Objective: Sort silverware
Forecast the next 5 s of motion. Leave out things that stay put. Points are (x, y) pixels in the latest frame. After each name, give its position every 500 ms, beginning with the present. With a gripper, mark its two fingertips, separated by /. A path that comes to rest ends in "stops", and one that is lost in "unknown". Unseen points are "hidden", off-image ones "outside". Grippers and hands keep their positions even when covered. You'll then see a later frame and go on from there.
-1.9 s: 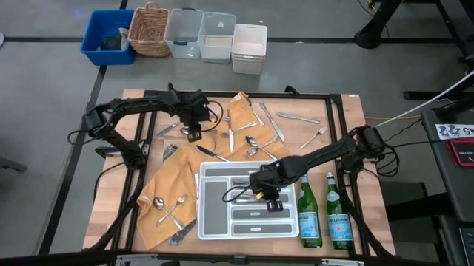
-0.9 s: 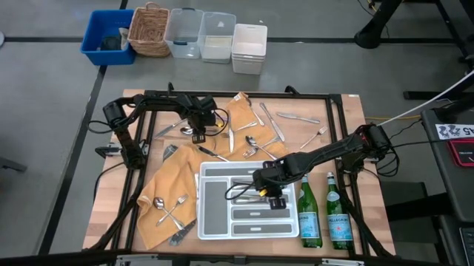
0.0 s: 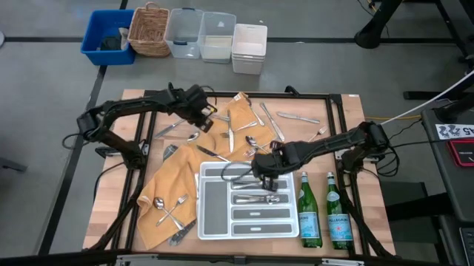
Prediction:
silver spoon: (204, 129) (227, 117) (235, 114) (236, 114) (237, 114) (238, 115) (240, 117) (244, 124) (250, 139) (254, 161) (258, 183)
robot's left gripper: (206, 123)/(206, 123) (232, 113)/(232, 113) (238, 107)/(238, 107) (238, 107)/(238, 107) (241, 109)/(242, 110) (242, 112)/(242, 112) (242, 113)/(242, 113) (239, 124)/(240, 124) (223, 143)/(223, 144) (207, 151)/(208, 151) (210, 150)/(210, 151)
robot's right gripper: (265, 168)/(266, 164) (244, 143)/(247, 140) (233, 125)/(237, 122) (236, 119)/(239, 117) (236, 118)/(240, 116) (238, 117)/(239, 117) (239, 121)/(239, 121) (241, 133)/(241, 133) (253, 145)/(253, 145) (267, 177)/(267, 176) (266, 202)/(266, 202)

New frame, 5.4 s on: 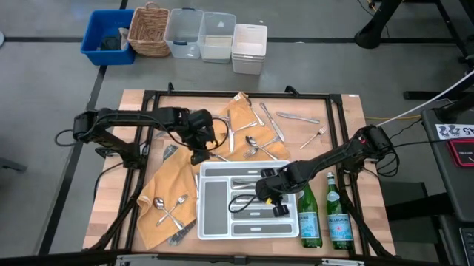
silver spoon: (198, 192) (198, 192) (198, 192) (198, 192) (198, 192) (198, 192) (198, 192) (198, 192) (197, 190) (194, 185) (191, 180)
robot's left gripper: (209, 158)/(209, 159) (192, 170)/(192, 171) (194, 170)/(194, 171) (193, 174)/(193, 175) (193, 175)/(192, 175) (183, 170)/(183, 170) (194, 167)/(192, 172) (195, 171)/(191, 175) (187, 173)/(187, 173) (182, 172)/(182, 172) (172, 167)/(172, 167)
robot's right gripper: (265, 200)/(265, 198) (264, 197)/(264, 195) (260, 199)/(260, 197) (265, 198)/(265, 196) (266, 193)/(266, 191) (267, 193)/(266, 191) stops

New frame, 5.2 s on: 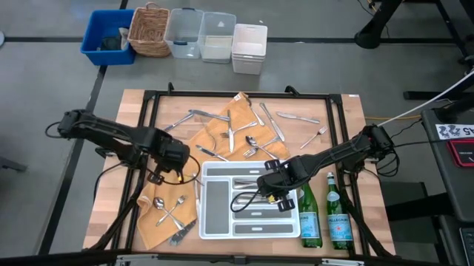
silver spoon: (190, 177) (214, 184) (239, 190) (257, 195) (262, 197) stops
robot's left gripper: (172, 168)/(172, 168) (214, 179)/(214, 179) (248, 191)/(248, 191) (245, 199)/(245, 200) (247, 194)/(246, 198) (244, 179)/(244, 182) (229, 165)/(229, 168) (224, 166)/(224, 168) stops
robot's right gripper: (272, 191)/(271, 189) (285, 178)/(284, 176) (291, 157)/(291, 154) (292, 139)/(292, 137) (291, 124)/(292, 122) (275, 109)/(276, 107) (272, 113)/(274, 112) (268, 115)/(270, 115) (267, 112)/(271, 110) (268, 118)/(272, 116) (271, 119)/(273, 117)

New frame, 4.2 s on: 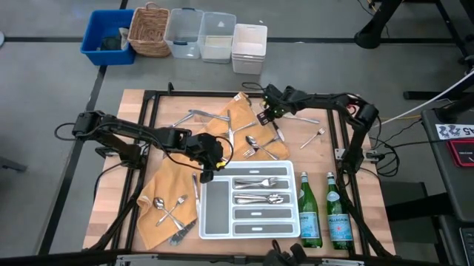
silver table knife: (273, 122) (273, 122) (274, 122) (274, 122) (268, 118) (261, 134) (265, 176) (266, 204) (269, 215) stops
robot's left gripper: (224, 165)/(224, 167) (224, 165)/(224, 167) (224, 165)/(224, 167) (224, 165)/(224, 167) (224, 165)/(224, 167) (213, 164)/(213, 166) (208, 162)/(208, 164) (208, 162)/(208, 164) (207, 167)/(207, 169) (203, 180)/(202, 183) (199, 188)/(198, 190)
robot's right gripper: (268, 116)/(272, 114) (270, 119)/(274, 117) (271, 122)/(274, 121) (270, 121)/(272, 120) (264, 115)/(265, 115) (255, 133)/(256, 133) (256, 179)/(256, 177) (264, 205)/(265, 203) (264, 214)/(264, 212) (264, 213)/(264, 211) (260, 215)/(260, 210)

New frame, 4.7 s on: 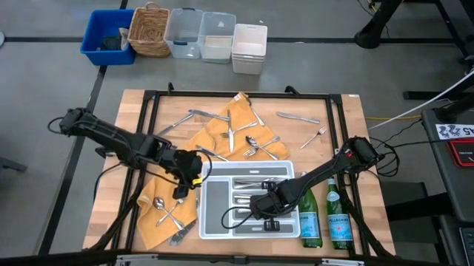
silver table knife: (197, 197) (197, 197) (197, 197) (197, 197) (197, 197) (197, 197) (195, 196) (193, 195) (190, 194) stops
robot's left gripper: (201, 183)/(201, 186) (196, 188)/(195, 191) (193, 188)/(191, 190) (193, 187)/(189, 192) (199, 190)/(194, 195) (199, 192)/(194, 196) (196, 193)/(195, 194) (194, 192)/(193, 192) (187, 188)/(186, 189) (181, 184)/(180, 185) (181, 183)/(180, 184)
robot's right gripper: (263, 211)/(263, 209) (259, 222)/(258, 216) (250, 231)/(250, 226) (246, 230)/(247, 225) (244, 230)/(246, 225) (235, 234)/(236, 229) stops

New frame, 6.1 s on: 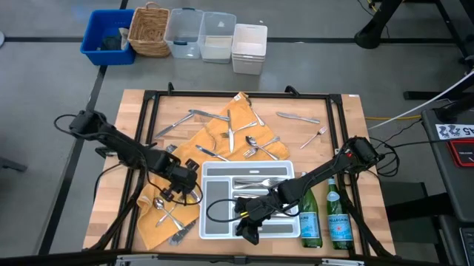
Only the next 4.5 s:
silver table knife: (188, 191) (188, 191) (188, 190) (186, 188) (186, 188) (181, 190) (184, 192) (188, 193) (202, 195) (219, 196)
robot's left gripper: (191, 184)/(188, 188) (185, 183)/(183, 186) (184, 183)/(183, 184) (182, 182)/(181, 183) (183, 182)/(182, 184) (180, 187)/(179, 188) (180, 188)/(179, 189) (182, 189)/(181, 190) (206, 196)/(205, 197) (243, 206)/(242, 208)
robot's right gripper: (236, 235)/(237, 230) (236, 235)/(237, 230) (236, 235)/(237, 230) (236, 235)/(237, 230) (237, 236)/(238, 232) (237, 236)/(238, 232) (238, 236)/(238, 232) (242, 226)/(241, 221) (261, 192)/(263, 187) (289, 171)/(291, 165)

